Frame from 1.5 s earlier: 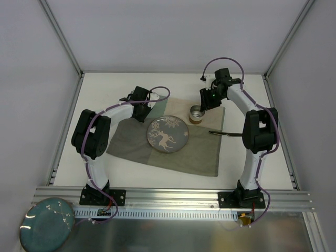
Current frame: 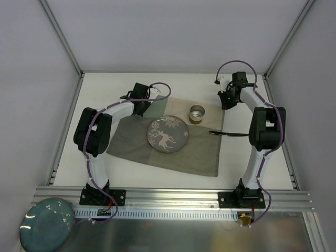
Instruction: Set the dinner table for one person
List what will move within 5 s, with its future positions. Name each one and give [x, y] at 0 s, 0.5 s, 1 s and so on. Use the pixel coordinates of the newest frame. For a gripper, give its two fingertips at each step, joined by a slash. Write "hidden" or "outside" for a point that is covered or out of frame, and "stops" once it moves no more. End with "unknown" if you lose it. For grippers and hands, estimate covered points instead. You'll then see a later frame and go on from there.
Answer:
metal cup: [196, 114] [196, 114] [196, 114] [197, 113] [198, 111] [197, 107] stops
dark table knife: [229, 134] [229, 134] [229, 134] [229, 133] [230, 131] [231, 125] stops
robot's left gripper: [140, 110]/[141, 110] [141, 110]/[141, 110] [142, 107]/[142, 107] [141, 106]/[142, 106] [141, 107]/[142, 107] [141, 107]/[142, 108] [139, 102]/[141, 104] [151, 84]/[157, 89] [146, 104]/[149, 107] [141, 103]/[145, 107] [142, 105]/[145, 108]
robot's right gripper: [223, 109]/[223, 109] [219, 116]/[219, 116] [218, 112]/[218, 112] [217, 108]/[217, 108] [218, 105]/[218, 105] [215, 100]/[215, 100] [224, 87]/[233, 84] [264, 90]/[282, 88] [245, 130]/[257, 131] [254, 145]/[269, 146] [254, 156]/[269, 157]

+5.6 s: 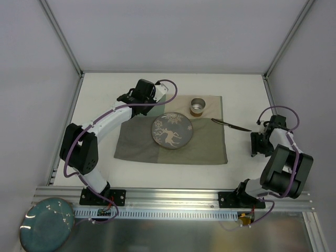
green-handled fork: [261, 140] [261, 136] [261, 136] [261, 136] [261, 136] [261, 136] [261, 135] [259, 134] [259, 127] [248, 117] [226, 104]
robot's left gripper: [144, 105]/[147, 108] [145, 105]/[148, 108] [146, 106]/[149, 109] [146, 105]/[149, 108] [147, 106]/[149, 108] [147, 106]/[149, 109] [147, 106]/[149, 109] [147, 106]/[149, 109] [147, 106]/[149, 109] [148, 106]/[150, 108] [134, 87]/[137, 90]
robot's right gripper: [254, 155]/[265, 155] [254, 150]/[264, 150] [255, 144]/[266, 145] [256, 137]/[269, 141] [250, 141]/[262, 146] [253, 142]/[261, 146] [256, 143]/[258, 144] [255, 143]/[256, 143] [254, 139]/[255, 140] [248, 129]/[249, 129] [227, 115]/[228, 115]

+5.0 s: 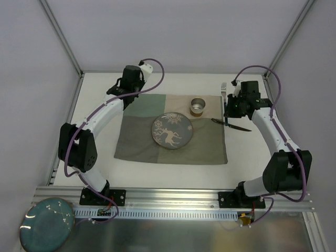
green-handled fork: [225, 103] [198, 103] [171, 104] [154, 110] [144, 120] [136, 128] stops
robot's left gripper: [132, 85]/[135, 87] [114, 70]/[118, 72] [113, 71]/[117, 72] [111, 70]/[115, 72] [111, 73]/[115, 75] [111, 76]/[115, 77] [109, 79]/[114, 80] [116, 103]/[121, 104] [132, 122]/[141, 122] [138, 135]/[146, 134] [142, 137]/[149, 135]
robot's right gripper: [225, 115]/[226, 115] [201, 114]/[202, 114] [176, 114]/[177, 114] [155, 117]/[155, 116] [142, 131]/[143, 130] [142, 135]/[143, 134] [143, 130]/[149, 127] [246, 47]/[259, 51] [277, 83]/[292, 91] [270, 94]/[285, 103] [268, 96]/[282, 104]

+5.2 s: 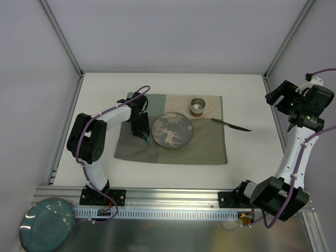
green-handled fork: [137, 128] [138, 128] [142, 126] [141, 123] [140, 122] [142, 123] stops
robot's left gripper: [142, 136]/[149, 135] [142, 139]/[147, 138] [143, 138]/[146, 138] [139, 136]/[141, 135] [138, 134]/[140, 134] [141, 136]/[143, 136] [141, 137]/[143, 137] [138, 134]/[146, 135] [143, 93]/[151, 94] [174, 93]/[180, 100] [187, 97]/[192, 106]
robot's right gripper: [267, 95]/[281, 103] [266, 94]/[281, 101] [267, 93]/[281, 100] [267, 93]/[281, 100] [266, 93]/[280, 100] [266, 93]/[280, 100] [266, 93]/[280, 100] [266, 92]/[280, 98] [254, 95]/[267, 98] [254, 105]/[271, 104] [254, 112]/[271, 111]

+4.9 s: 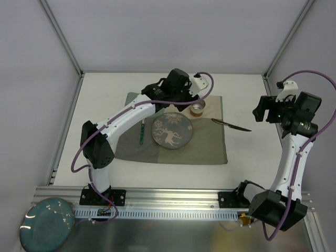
robot's left gripper: [183, 96]/[188, 105] [209, 106]/[210, 116] [220, 114]/[220, 123] [219, 115]/[219, 124] [222, 119]/[222, 127] [224, 118]/[225, 128] [217, 111]/[219, 121] [126, 52]/[141, 58] [93, 85]/[107, 87] [93, 85]/[107, 87] [95, 86]/[109, 88]
robot's right gripper: [254, 111]/[271, 110] [263, 114]/[281, 115] [281, 118]/[297, 124] [278, 119]/[293, 125] [277, 121]/[292, 126] [275, 121]/[289, 126] [273, 118]/[288, 122] [228, 116]/[242, 106] [224, 118]/[230, 103] [214, 130]/[217, 116] [215, 122]/[218, 110]

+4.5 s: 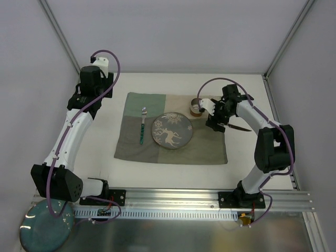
robot's left gripper: [93, 85]/[107, 87] [95, 86]/[109, 89] [100, 89]/[113, 92] stops
robot's right gripper: [214, 130]/[217, 116] [215, 122]/[218, 110] [213, 121]/[218, 110] [215, 130]/[220, 119] [218, 128]/[221, 120] [218, 124]/[220, 119] stops

